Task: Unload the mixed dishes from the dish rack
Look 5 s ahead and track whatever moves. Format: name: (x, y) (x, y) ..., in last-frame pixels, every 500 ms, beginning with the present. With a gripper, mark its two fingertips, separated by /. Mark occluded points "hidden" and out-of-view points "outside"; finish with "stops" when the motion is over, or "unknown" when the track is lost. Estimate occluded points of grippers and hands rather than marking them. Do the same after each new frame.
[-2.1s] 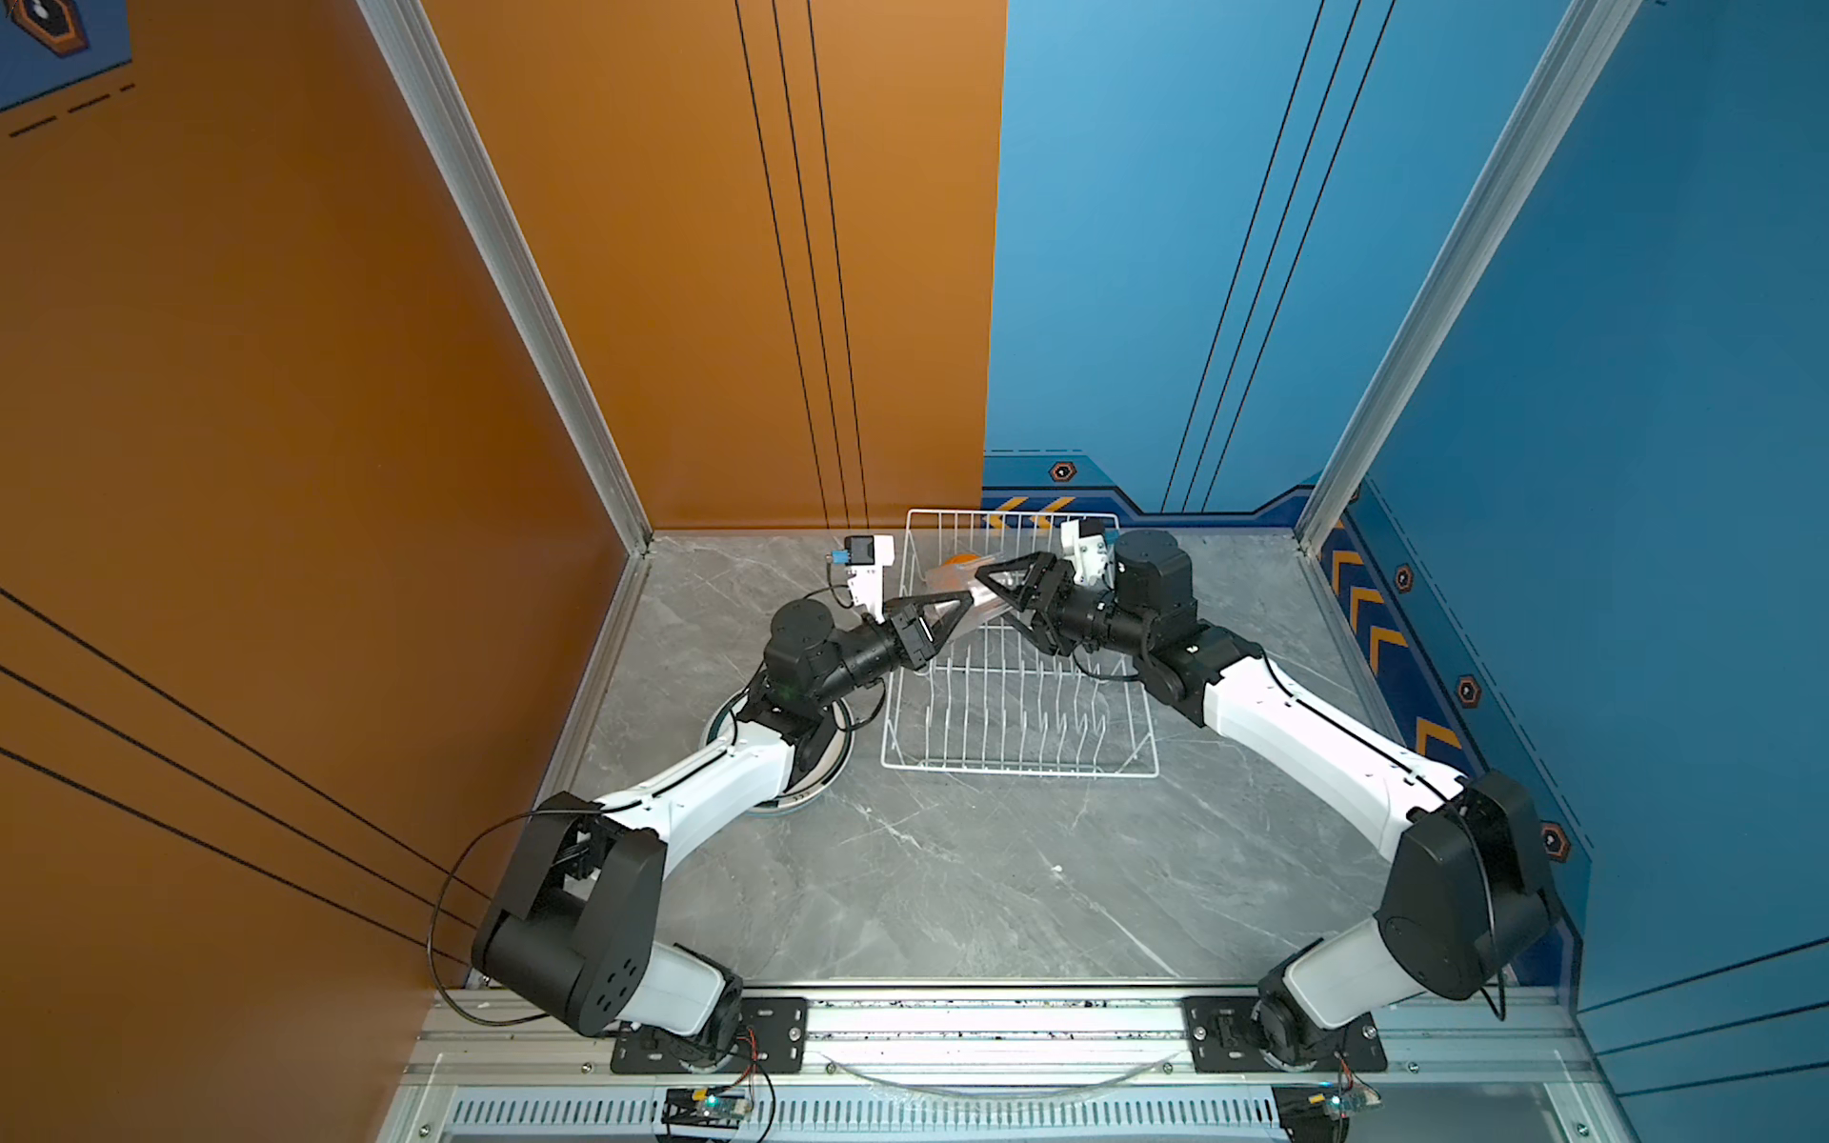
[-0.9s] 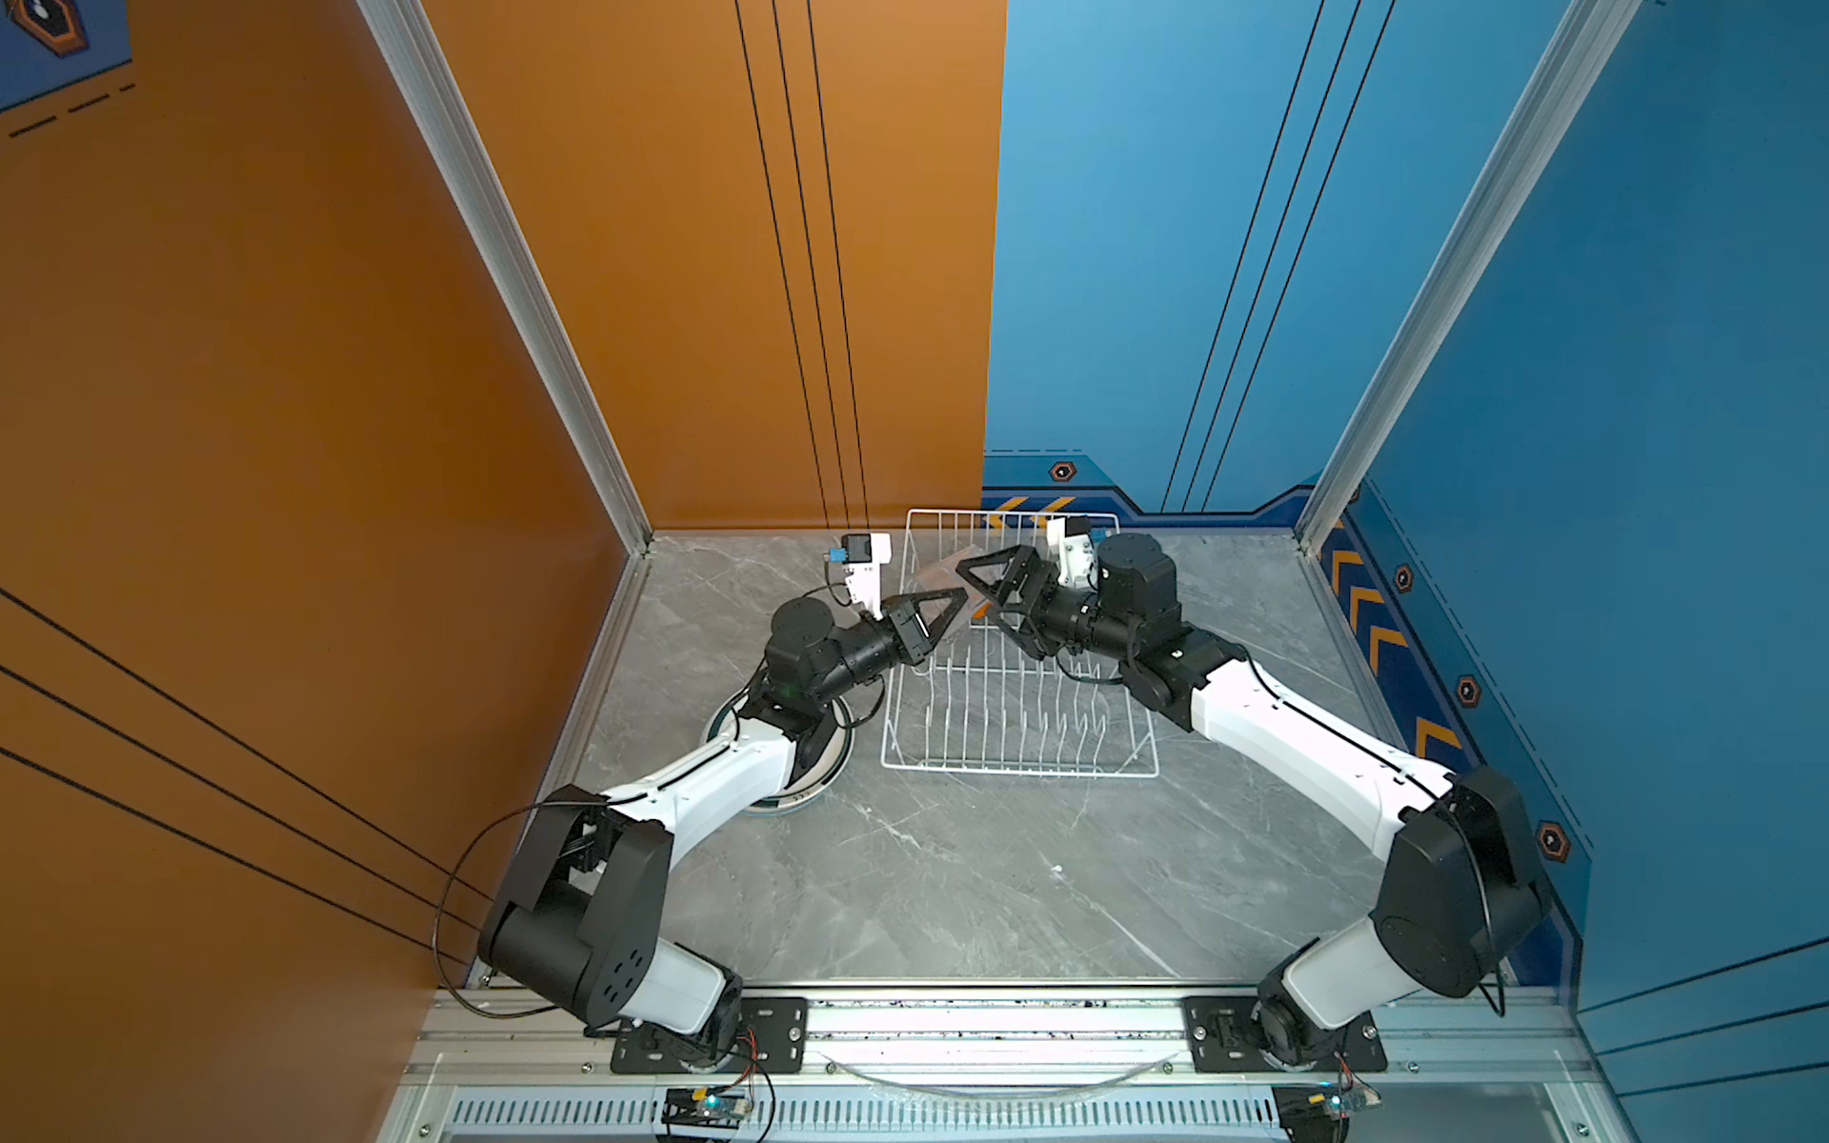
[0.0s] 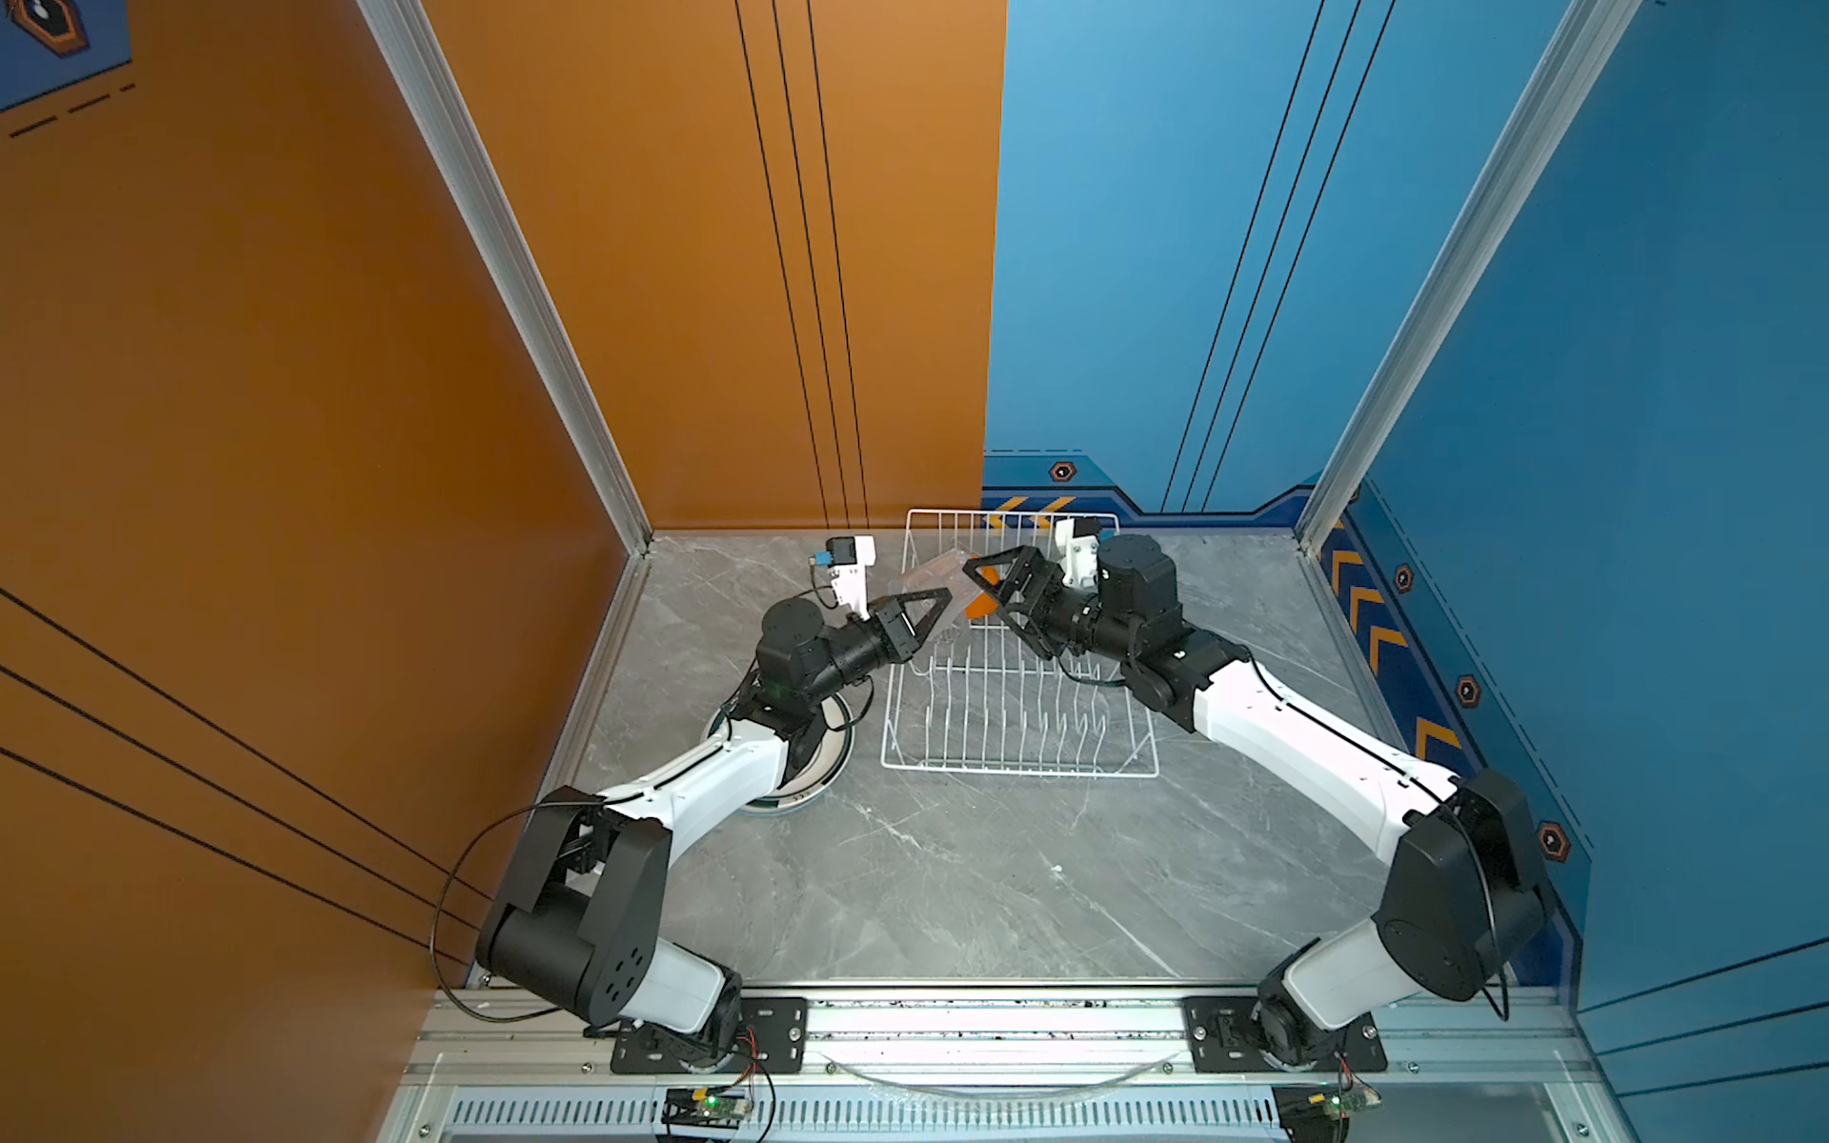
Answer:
pink translucent cup: (934, 577) (789, 585) (754, 590) (739, 601) (738, 617) stops
robot's left gripper: (944, 592)/(946, 592) (789, 590)/(793, 588) (731, 617)/(736, 615) (737, 636)/(742, 634) (725, 636)/(750, 631) (708, 622)/(770, 610) (727, 670)/(798, 650) (723, 695)/(794, 674) (723, 699)/(793, 677) (729, 700)/(799, 677) (763, 696)/(831, 677)
robot's right gripper: (967, 567)/(998, 609) (1034, 578)/(1088, 607) (1052, 625)/(1118, 643) (1051, 656)/(1117, 672) (1026, 681)/(1091, 694) (1011, 682)/(1077, 693) (948, 631)/(1013, 631) (920, 632)/(982, 624) (918, 608)/(975, 602) (929, 607)/(974, 604) (954, 587)/(1000, 589)

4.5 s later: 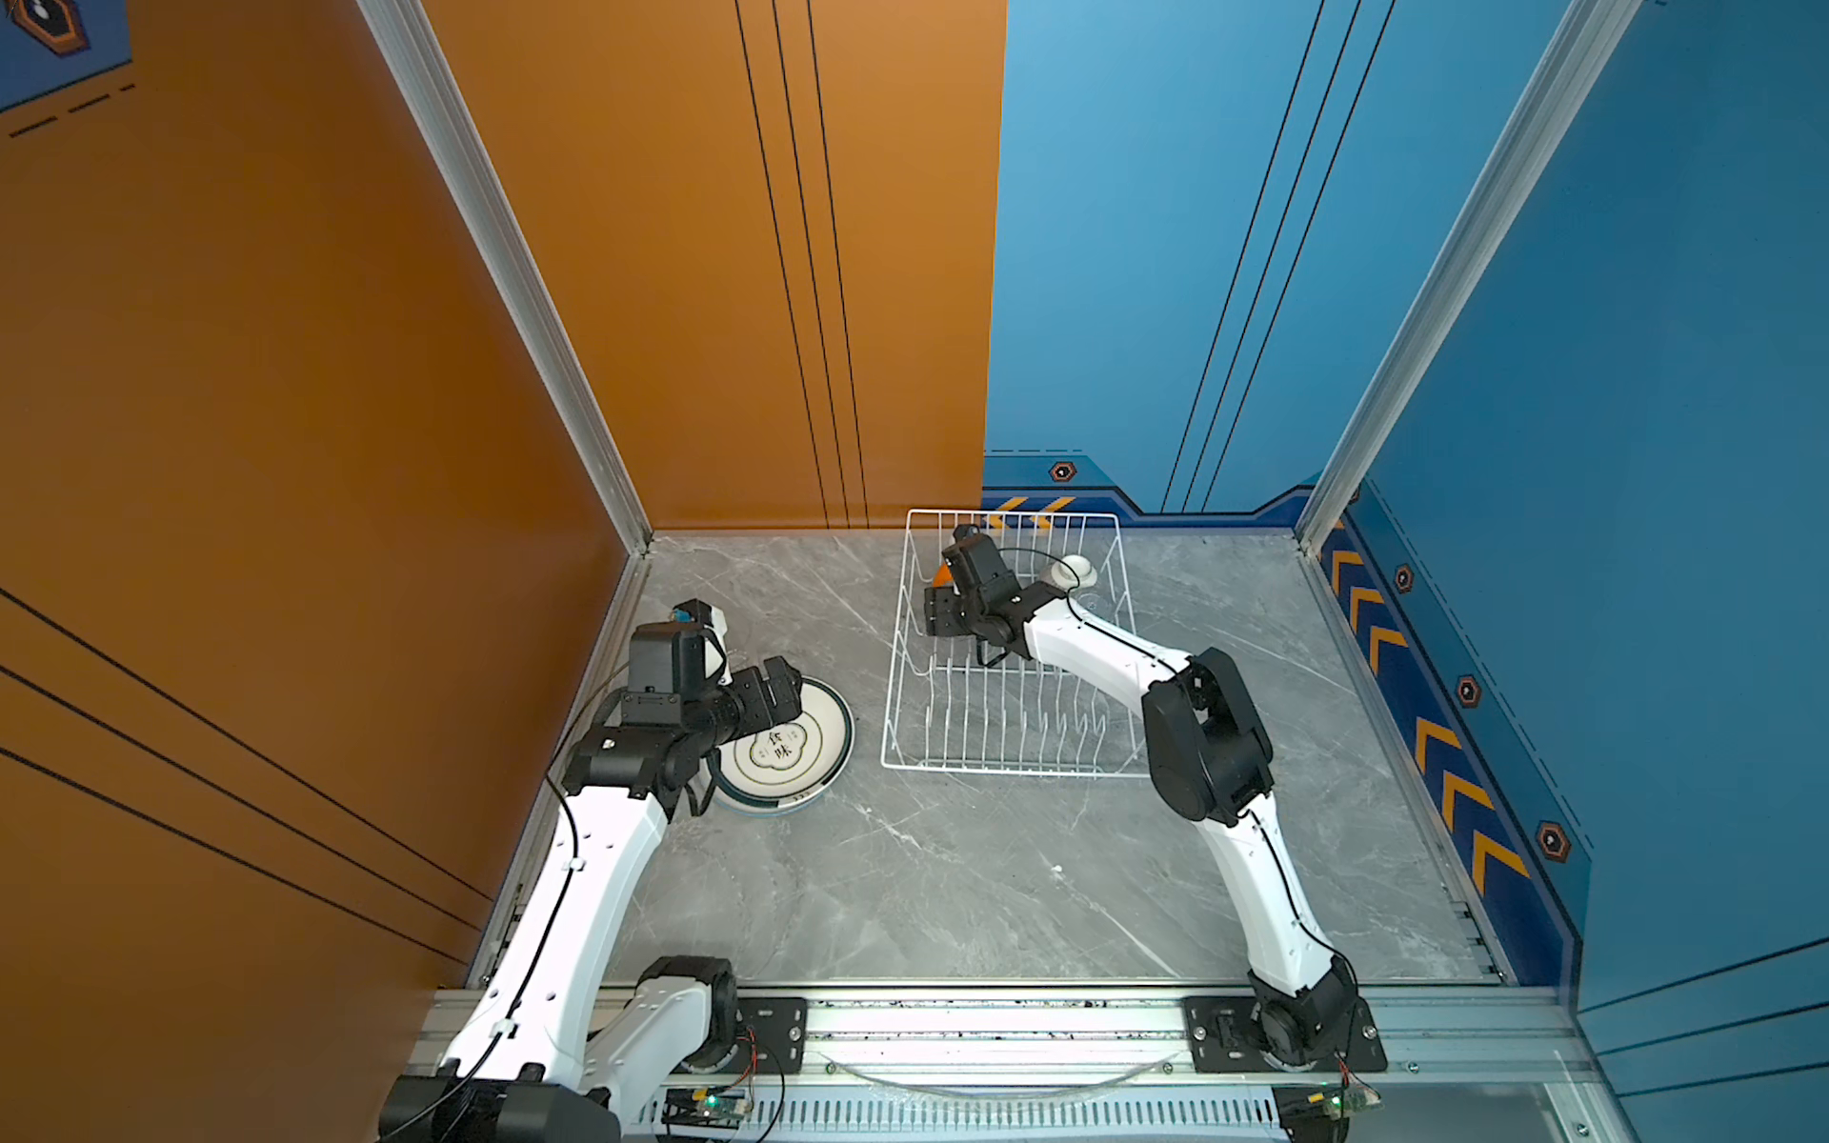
clear glass cup: (940, 609) (963, 594) (1020, 574) (1044, 591) (1047, 594) (1048, 591) (1055, 580) (1043, 572) (1006, 563) (938, 563) (863, 591)
robot's left gripper: (729, 700)/(799, 677) (763, 696)/(831, 677) (867, 663)/(925, 658) (957, 624)/(997, 631) (997, 605)/(1026, 614) (1033, 600)/(1053, 610) (1063, 593)/(1067, 595) (1054, 586)/(1058, 587) (1021, 579)/(1025, 579) (938, 571)/(942, 571) (861, 589)/(867, 589)
robot's right gripper: (929, 607)/(974, 604) (954, 587)/(1000, 589) (1007, 555)/(1051, 572) (1038, 569)/(1074, 598) (1054, 559)/(1082, 593) (1046, 558)/(1068, 594) (1053, 540)/(1069, 578) (1039, 546)/(1061, 592) (1035, 551)/(1063, 599) (1069, 581)/(1116, 622) (1115, 662)/(1175, 698)

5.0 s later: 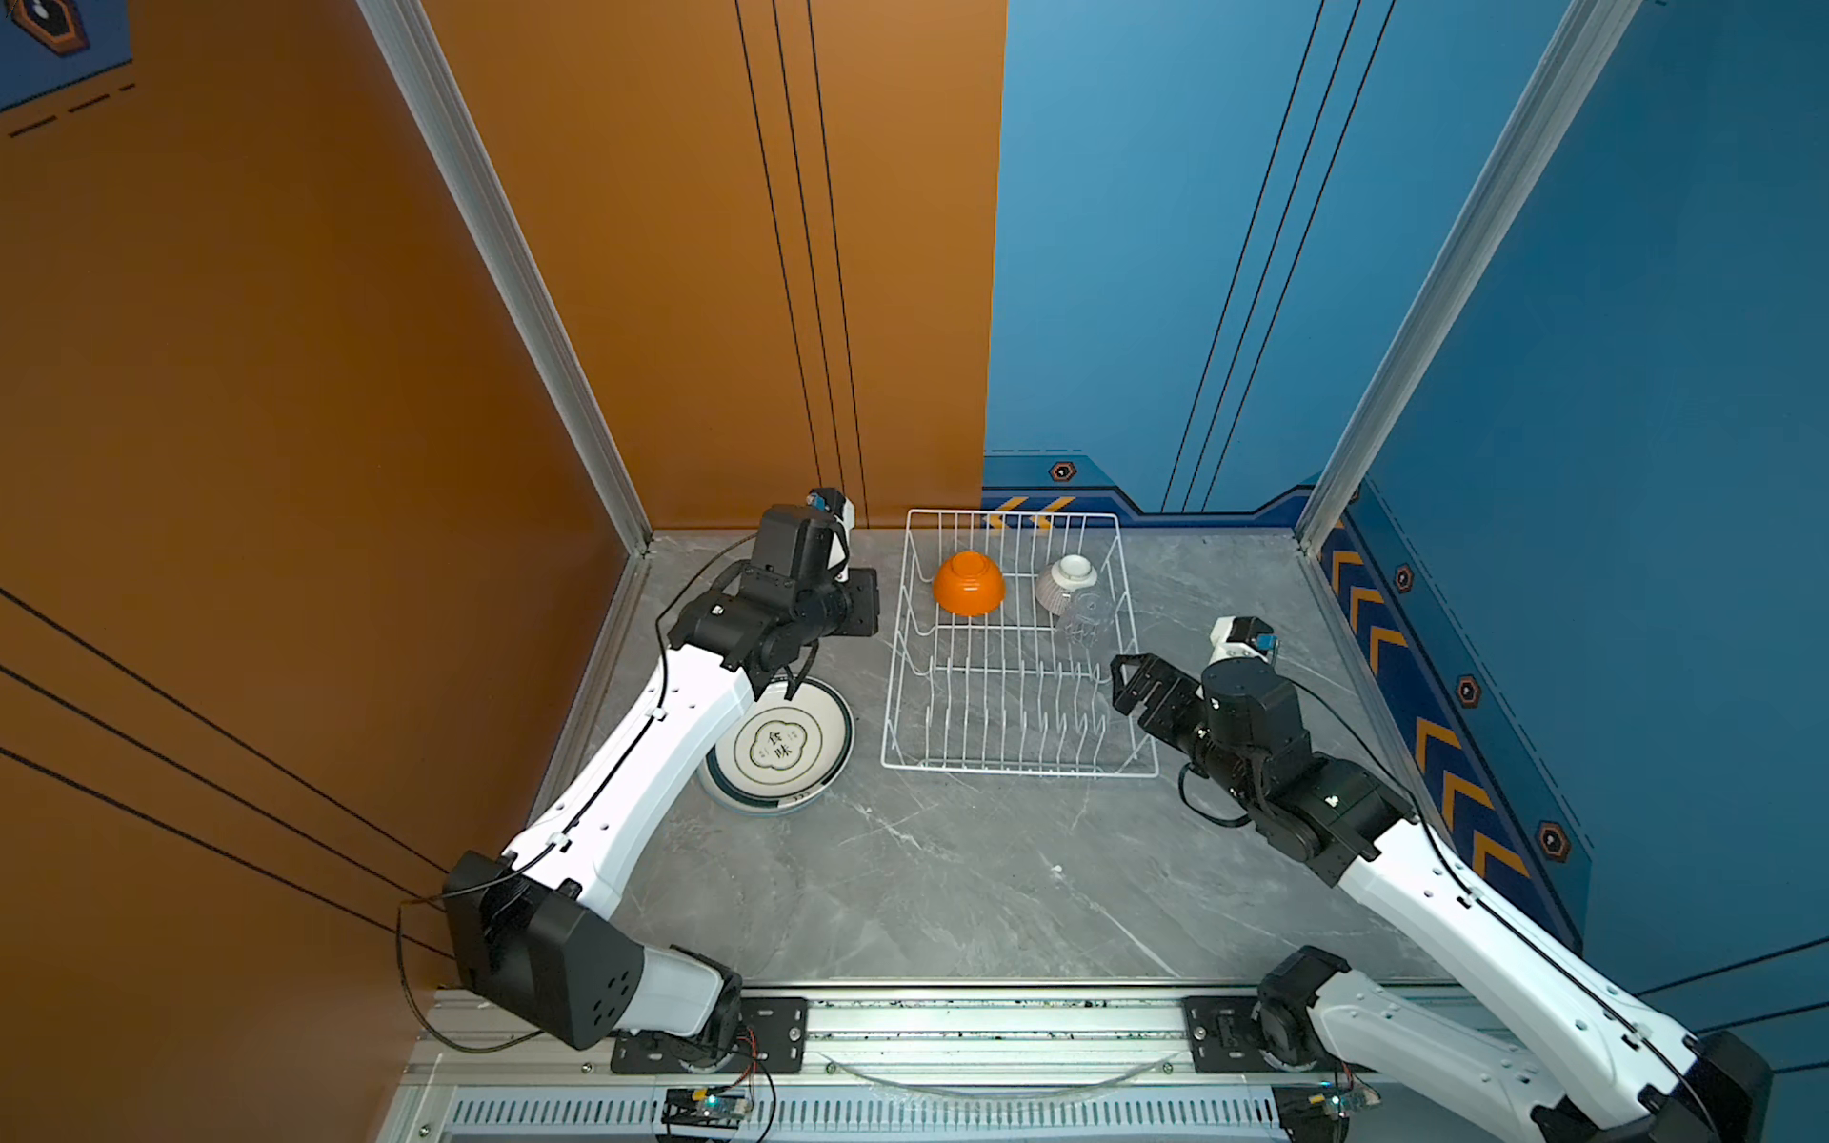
clear glass cup: (863, 592) (849, 612) (837, 627) (825, 643) (823, 646) (823, 646) hidden hidden hidden hidden hidden
robot's left gripper: (861, 589)/(867, 589) (837, 614)/(842, 614) (832, 621)/(837, 622) (833, 639)/(838, 640) (811, 643)/(867, 646) (812, 629)/(885, 634) (815, 677)/(891, 681) (860, 696)/(930, 697) (853, 693)/(924, 695) (853, 665)/(926, 667) (864, 655)/(936, 656)
robot's right gripper: (1115, 662)/(1175, 698) (1126, 688)/(1195, 710) (1142, 694)/(1213, 714) (1142, 712)/(1212, 733) (1139, 723)/(1209, 743) (1120, 733)/(1187, 753) (1090, 681)/(1153, 705) (1054, 620)/(1117, 644) (1059, 602)/(1125, 623) stops

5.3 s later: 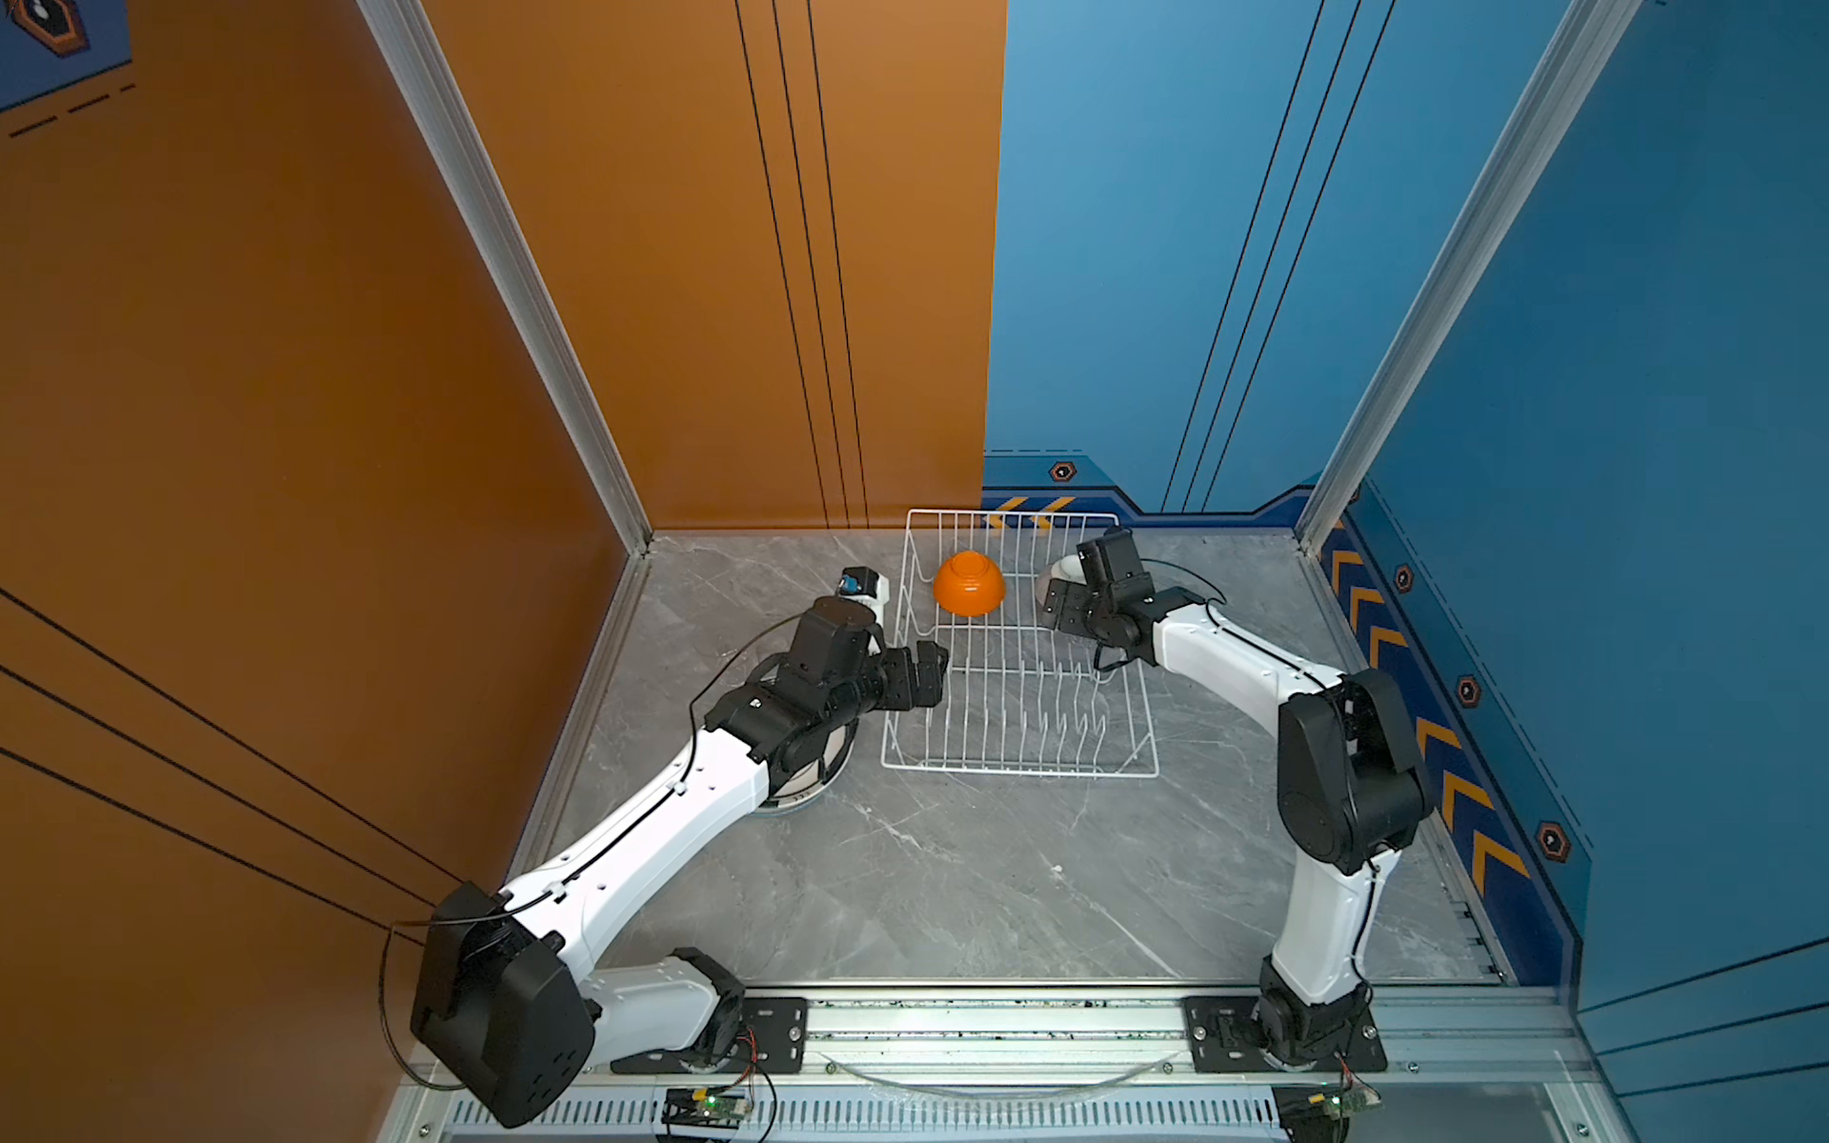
robot's left gripper: (877, 655)/(947, 656) (883, 658)/(952, 658) (883, 656)/(952, 656) (882, 654)/(951, 654) (887, 661)/(956, 660) (889, 662)/(957, 661) (894, 663)/(962, 662) (914, 654)/(978, 654) (959, 646)/(1018, 654) (997, 633)/(1044, 648) (1019, 624)/(1051, 639)
robot's right gripper: (1052, 603)/(1115, 618) (1048, 605)/(1106, 617) (1046, 610)/(1099, 620) (1044, 611)/(1099, 620) (1045, 607)/(1094, 614) (1043, 606)/(1088, 614) (1040, 578)/(1083, 593) (1045, 580)/(1084, 601) (1040, 572)/(1072, 597) stops

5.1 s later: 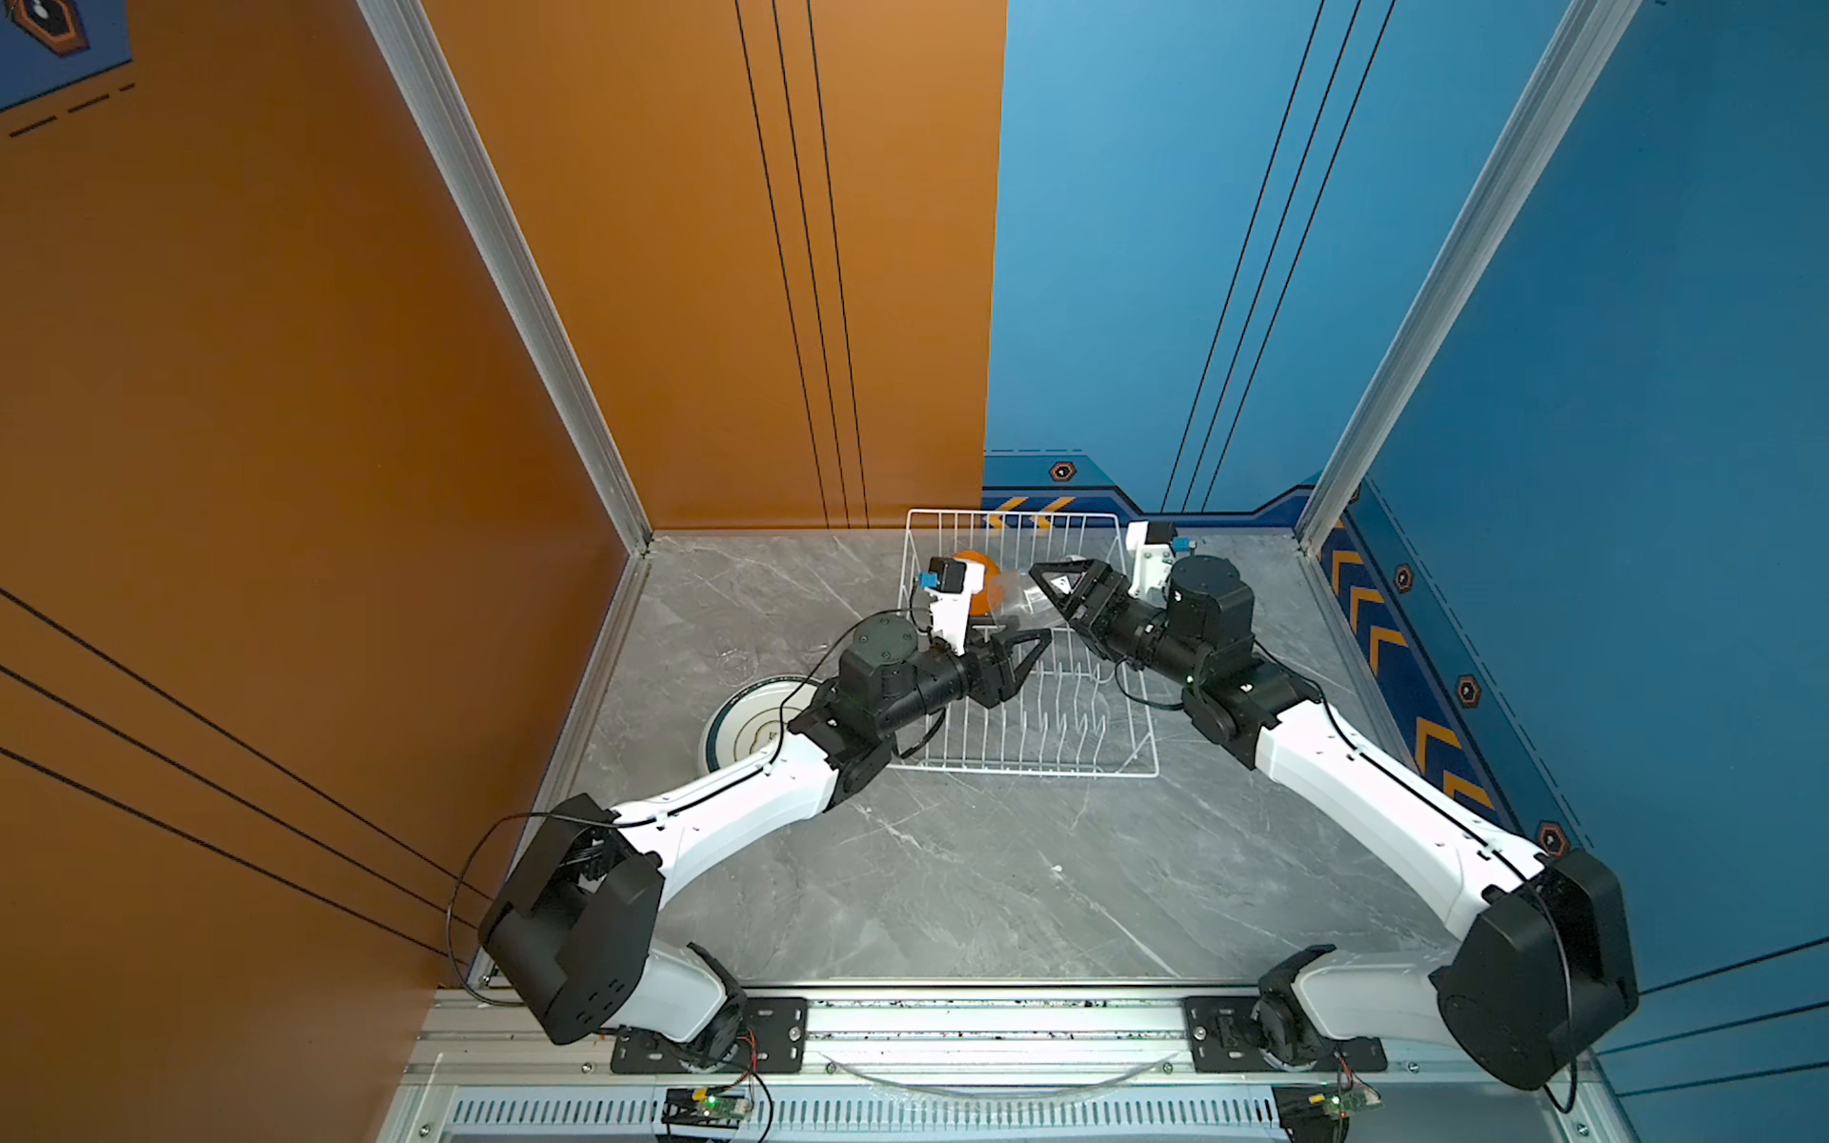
clear glass cup: (1023, 603) (1020, 600) (1017, 597) (1015, 597) (1000, 592) (951, 603) (903, 615) (770, 641) (665, 639) stops
robot's left gripper: (1020, 621)/(1051, 635) (1026, 617)/(1045, 626) (1034, 621)/(1038, 623) (1033, 621)/(1037, 623) (1026, 614)/(1029, 616) (1011, 620)/(1015, 621) (942, 616)/(946, 616) (772, 632)/(778, 631) (632, 670)/(637, 667) (648, 616)/(652, 612) (666, 614)/(670, 611)
robot's right gripper: (1034, 571)/(1056, 599) (1028, 564)/(1047, 594) (1024, 563)/(1040, 594) (1021, 562)/(1040, 595) (1015, 567)/(1042, 600) (1021, 561)/(1054, 596) (1042, 572)/(1085, 602) (1081, 614)/(1134, 638) (1094, 644)/(1151, 662) (1114, 667)/(1173, 685) (1123, 670)/(1184, 691)

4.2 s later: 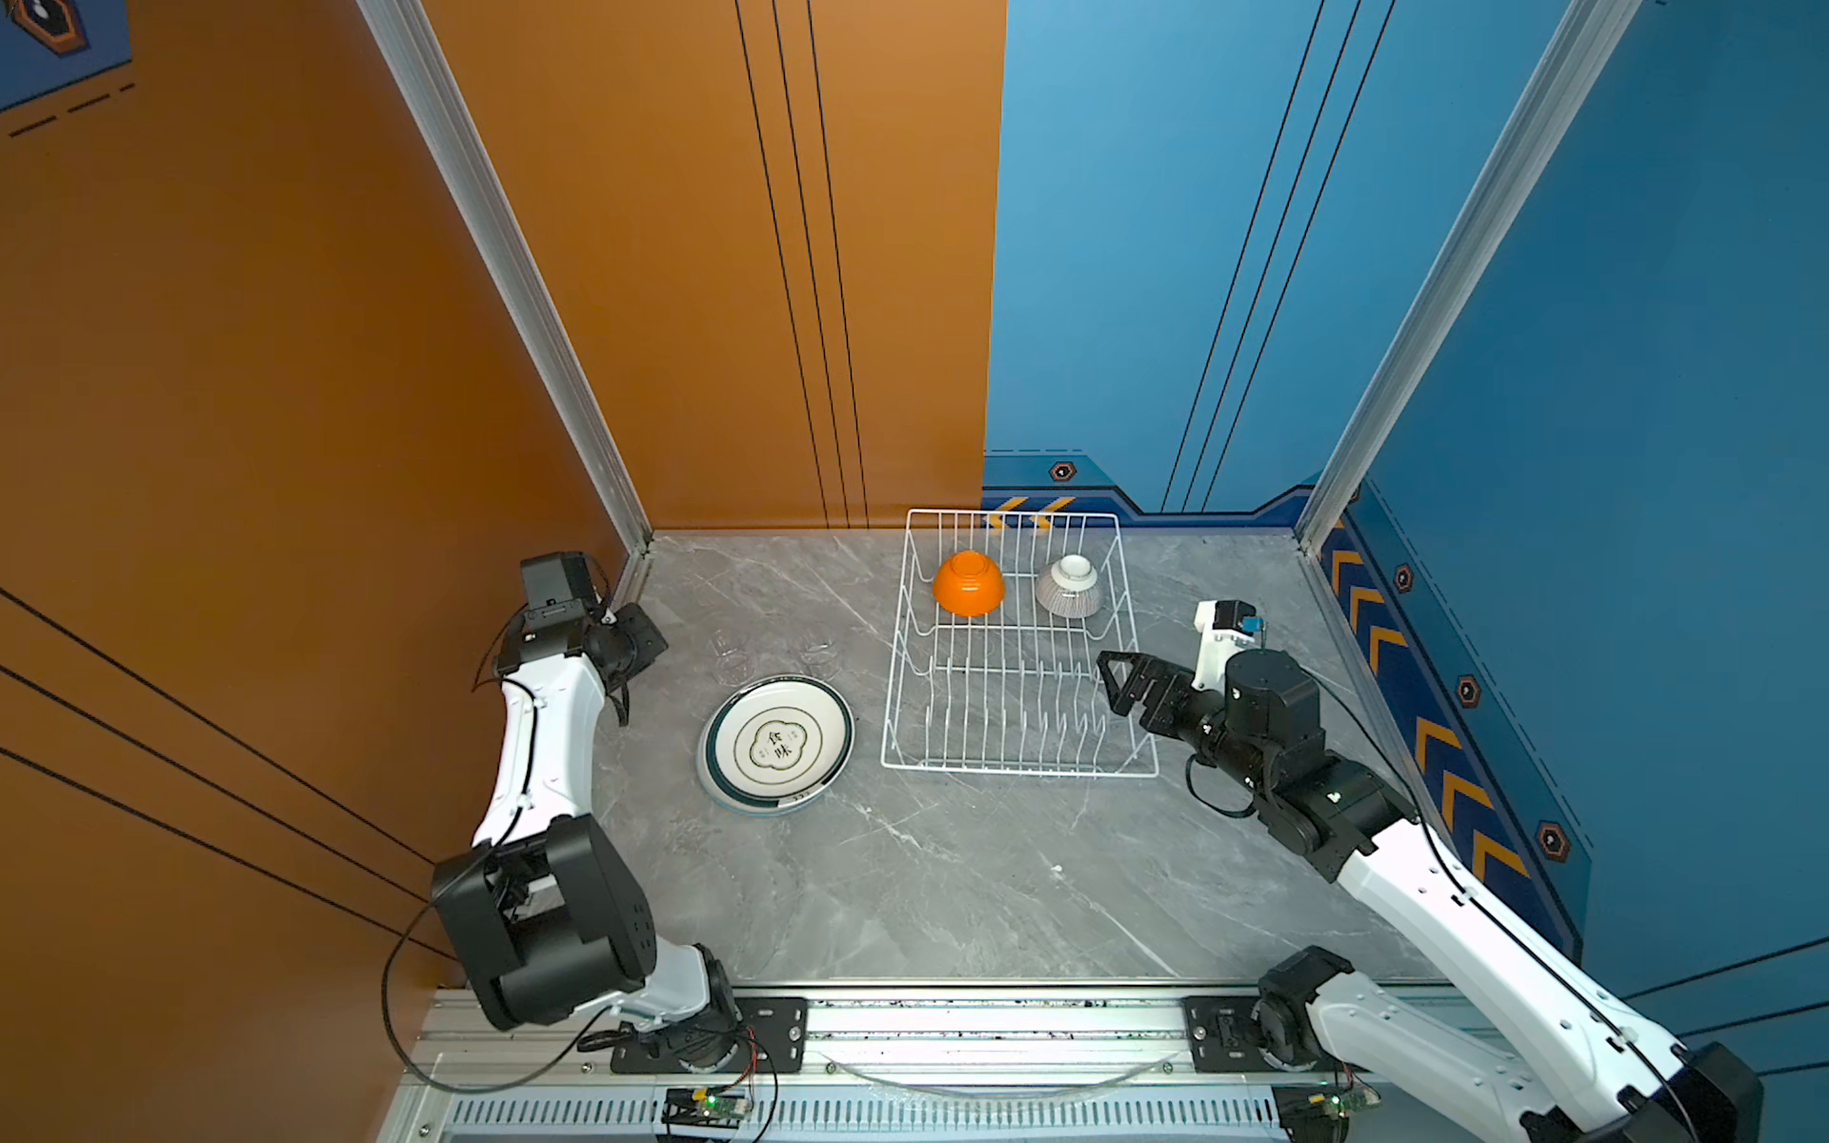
robot's left gripper: (636, 649)/(640, 646) (657, 612)/(661, 609) (665, 616)/(668, 614) (672, 638)/(680, 633) (642, 647)/(702, 612) (648, 619)/(713, 585) (697, 630)/(769, 605) (744, 714)/(810, 692) (763, 701)/(826, 682) stops
robot's right gripper: (1101, 658)/(1160, 677) (1122, 669)/(1183, 689) (1124, 672)/(1185, 692) (1125, 678)/(1187, 699) (1130, 682)/(1192, 704) (1124, 687)/(1186, 709) (1104, 698)/(1162, 722) (1014, 683)/(1073, 702) (965, 589)/(1017, 614) (957, 577)/(1005, 605) (959, 571)/(1004, 600)

